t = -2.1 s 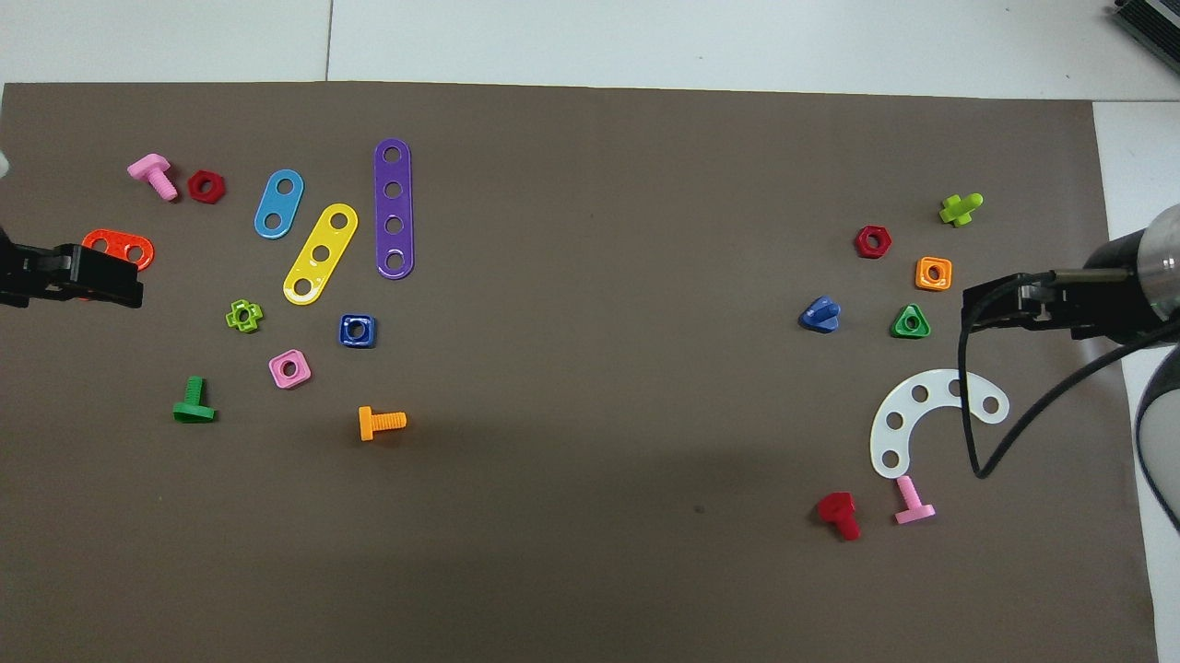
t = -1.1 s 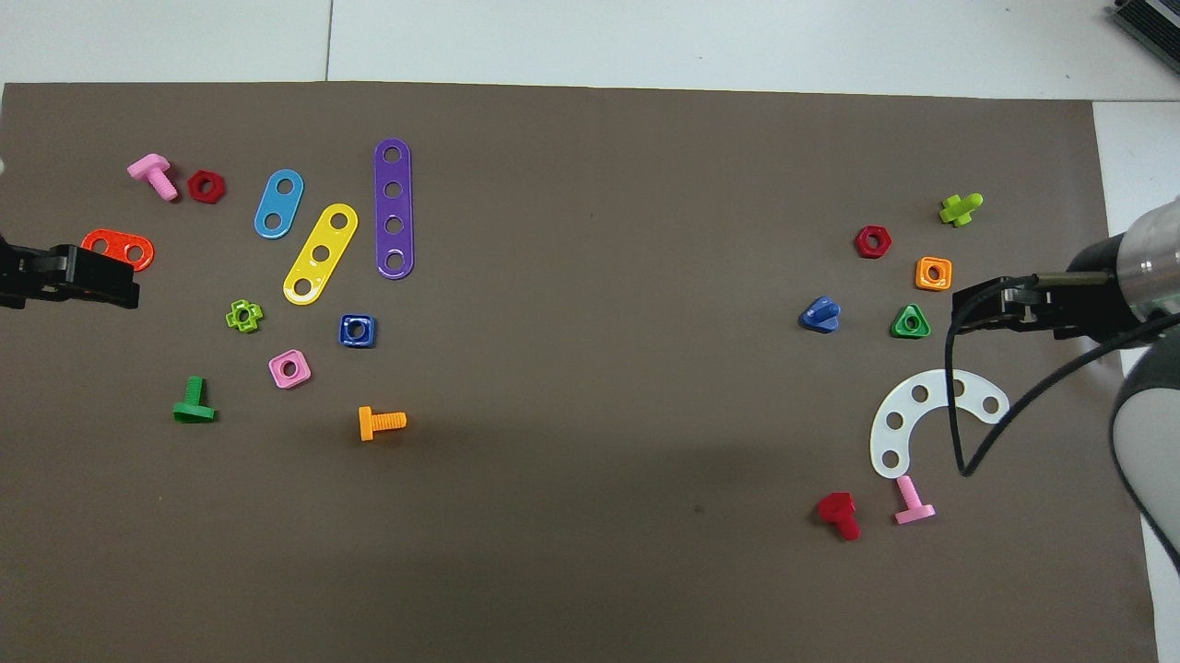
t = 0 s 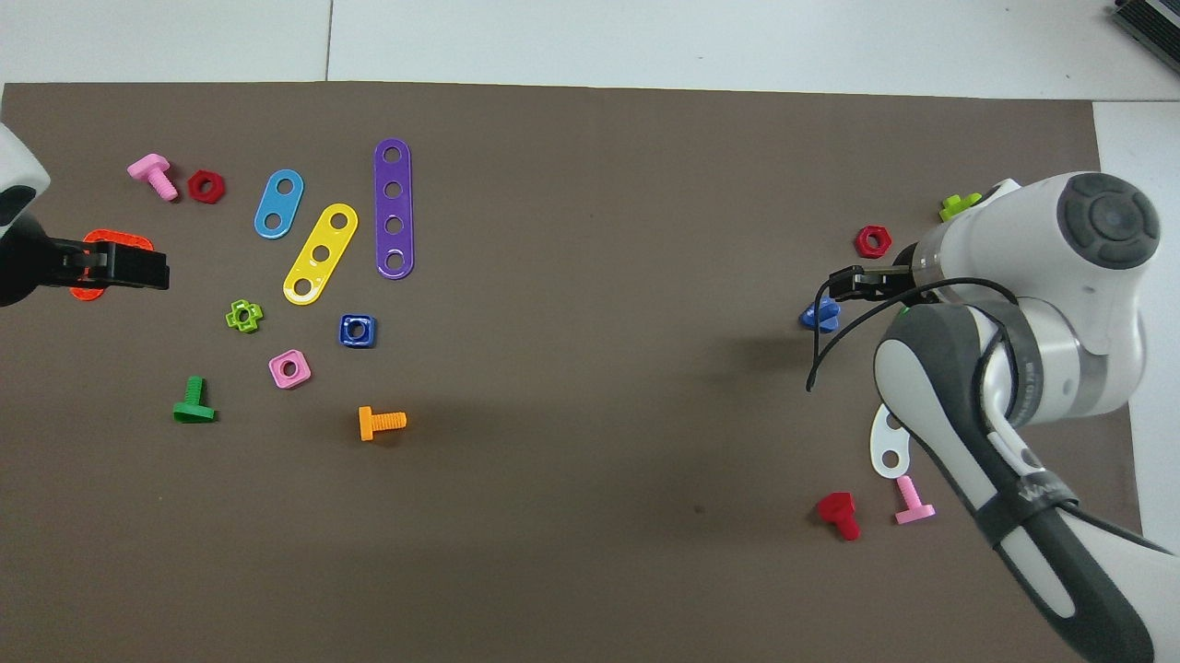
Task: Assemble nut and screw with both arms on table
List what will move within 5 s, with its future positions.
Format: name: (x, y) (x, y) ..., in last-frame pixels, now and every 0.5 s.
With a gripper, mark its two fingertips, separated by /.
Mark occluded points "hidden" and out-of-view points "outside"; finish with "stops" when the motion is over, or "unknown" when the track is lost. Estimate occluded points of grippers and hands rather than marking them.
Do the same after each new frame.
blue triangular-head screw: (820, 315) (820, 315) (820, 313) (801, 306) (714, 306) (621, 317) hidden (596, 328) stops
robot's left gripper: (158, 274)/(55, 272) (269, 284)/(183, 280) (320, 288)/(247, 288) (372, 301)/(307, 298) (376, 314)/(318, 312) (374, 329)/(324, 328) (368, 327)/(337, 325) (369, 303)/(337, 302) (510, 291)/(477, 289) (606, 310)/(573, 308) (612, 301)/(580, 300)
robot's right gripper: (905, 296)/(840, 294) (852, 308)/(801, 308) (841, 317)/(808, 317) (829, 301)/(815, 302) (716, 312)/(703, 311) (625, 320)/(611, 320) (616, 324)/(586, 323) (693, 299)/(621, 289) (875, 293)/(793, 268) (1005, 295)/(918, 274) (1086, 286)/(990, 273)

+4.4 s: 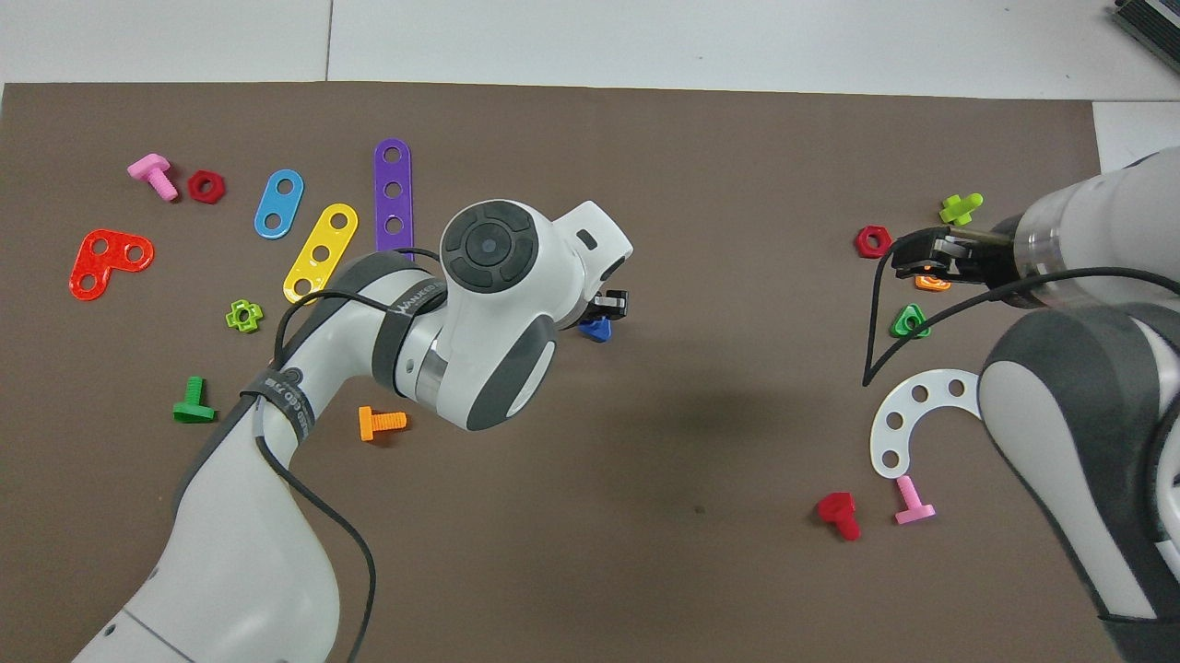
robot's left gripper: (596, 307)/(563, 305) (612, 303)/(580, 301) (611, 302)/(579, 301) (608, 303)/(576, 302) (612, 300)/(580, 299) (610, 309)/(578, 307) (615, 323)/(584, 322) (617, 321)/(580, 319) (621, 302)/(556, 298) (497, 217)/(423, 228) (250, 239)/(153, 246)
robot's right gripper: (994, 292)/(907, 270) (1072, 287)/(978, 273) (1098, 295)/(998, 293) (1096, 305)/(995, 304) stops

